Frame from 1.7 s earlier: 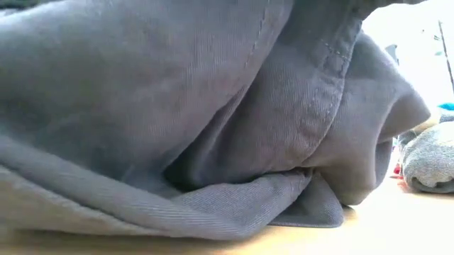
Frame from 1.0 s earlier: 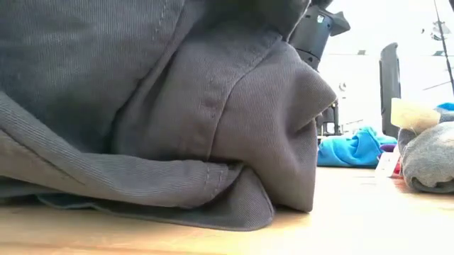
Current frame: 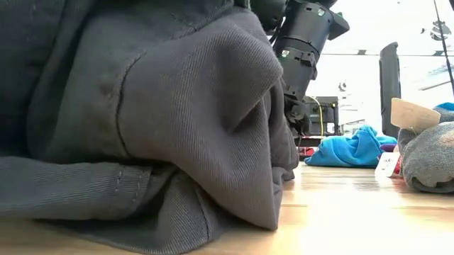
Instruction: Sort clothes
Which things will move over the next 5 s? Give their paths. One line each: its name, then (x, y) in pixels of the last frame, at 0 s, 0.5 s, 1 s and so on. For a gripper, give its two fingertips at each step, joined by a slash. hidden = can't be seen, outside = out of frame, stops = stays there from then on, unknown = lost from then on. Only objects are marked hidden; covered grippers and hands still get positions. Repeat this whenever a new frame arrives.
dark gray pants: (128, 117) (140, 119) (152, 120) (149, 127) (152, 131) (150, 134) (146, 133) (157, 120) (215, 81) (265, 37) (245, 0)
left gripper: outside outside outside outside outside outside outside outside outside (119, 25)/(110, 20) (168, 69)/(143, 65)
right gripper: (262, 163)/(252, 159) (255, 147)/(245, 143) (248, 131)/(238, 127) (266, 149)/(238, 145) (273, 163)/(231, 156) (261, 169)/(231, 162) (253, 170)/(241, 166) (263, 133)/(255, 130) (264, 62)/(256, 60) (262, 0)/(255, 0) outside

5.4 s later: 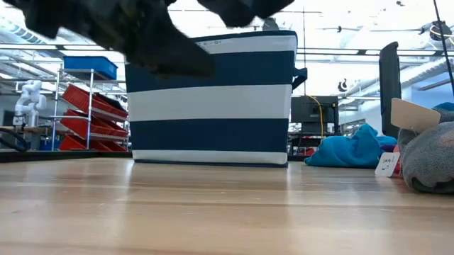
navy and white striped basket: (211, 100) (211, 100) (211, 100) (215, 100) (220, 101) (221, 101) (221, 101) (223, 103) stops
left gripper: (214, 69)/(162, 76) (212, 82)/(162, 86) (210, 94)/(162, 96) (210, 102)/(162, 101) (210, 103)/(162, 101) (208, 106)/(160, 103) (205, 112)/(155, 106) (204, 113)/(154, 107) (204, 113)/(154, 107) (205, 109)/(155, 106) (207, 102)/(158, 103)
right gripper: outside outside outside (253, 89)/(240, 84) (262, 77)/(242, 67) (251, 38)/(242, 28) (261, 17)/(264, 11) (288, 49)/(292, 41) (317, 60)/(313, 44) (340, 67)/(329, 48) (354, 80)/(341, 66)

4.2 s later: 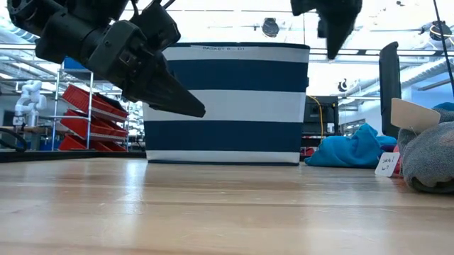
bright blue garment: (351, 149) (351, 149) (351, 149) (351, 149) (351, 149) (345, 153) (344, 154) (344, 153) (342, 145) (330, 103) (311, 47)
left gripper: (204, 113)/(154, 108) (206, 106)/(156, 105) (208, 99)/(158, 102) stops
right gripper: (331, 59)/(321, 37) (345, 72)/(334, 55) (360, 85)/(346, 74) (375, 100)/(357, 94) (393, 123)/(362, 121) (390, 148)/(360, 148) (385, 155)/(362, 154) (375, 154)/(368, 153) (373, 140)/(367, 138) (355, 77)/(349, 75) (329, 24)/(324, 21)

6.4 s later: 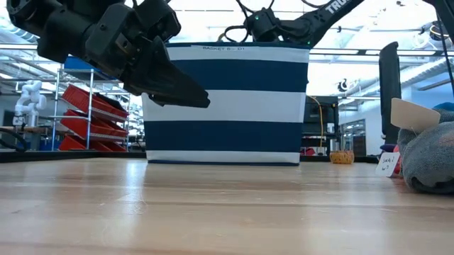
left gripper: (209, 103)/(162, 105) (209, 104)/(163, 105) (209, 106)/(162, 106) (208, 108)/(162, 108) (206, 111)/(160, 110) (203, 115)/(157, 114) (202, 115)/(156, 115) (206, 111)/(159, 111) (211, 108)/(164, 109) stops
right gripper: (234, 99)/(226, 94) (252, 91)/(223, 76) (231, 44)/(211, 38) (258, 33)/(245, 21) (272, 28)/(263, 13) outside outside outside outside outside outside

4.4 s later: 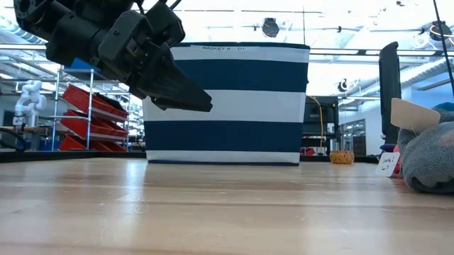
maroon garment: hidden hidden hidden hidden (360, 50) (281, 22) (234, 16) (247, 39) (254, 71) hidden hidden
right gripper: outside outside outside outside outside outside outside outside (258, 44)/(252, 41) (260, 59)/(254, 56) (271, 76)/(259, 72)

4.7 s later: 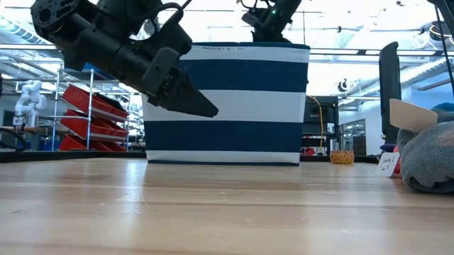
gray and blue rolled socks: (437, 150) (437, 150) (437, 150) (437, 150) (437, 150) (437, 150) (437, 150) (437, 150) (437, 150) (427, 150) (315, 149)
left gripper: (216, 113)/(169, 110) (216, 113)/(169, 110) (217, 113)/(169, 110) (217, 113)/(169, 110) (217, 113)/(170, 110) (217, 113)/(169, 111) (216, 99)/(172, 105) (216, 84)/(175, 99) stops
right gripper: (262, 69)/(255, 67) (277, 81)/(261, 75) (275, 65)/(260, 58) (267, 42)/(256, 35) outside outside outside outside outside outside (394, 131)/(385, 127)

